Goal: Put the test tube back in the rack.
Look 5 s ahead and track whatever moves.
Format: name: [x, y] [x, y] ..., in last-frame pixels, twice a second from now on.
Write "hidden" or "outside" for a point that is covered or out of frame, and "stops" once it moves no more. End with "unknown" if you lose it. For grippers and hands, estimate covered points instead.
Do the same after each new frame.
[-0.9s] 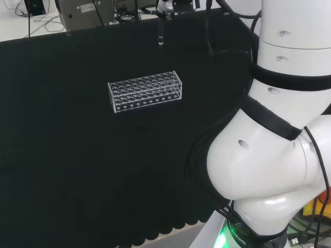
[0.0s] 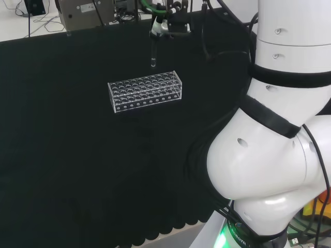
clear glass test tube: [154, 52] [153, 56] [153, 60] [153, 64] [153, 66] [153, 68] [152, 72] [152, 76] [152, 80] stops
robot's hand: [158, 36] [157, 41] [157, 43] [157, 48] [158, 52] [158, 54] [157, 58] [155, 64] [154, 68] stops

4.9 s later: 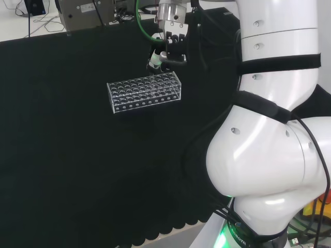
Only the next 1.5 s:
robot's hand: [155, 70] [153, 70] [150, 69] [148, 65]

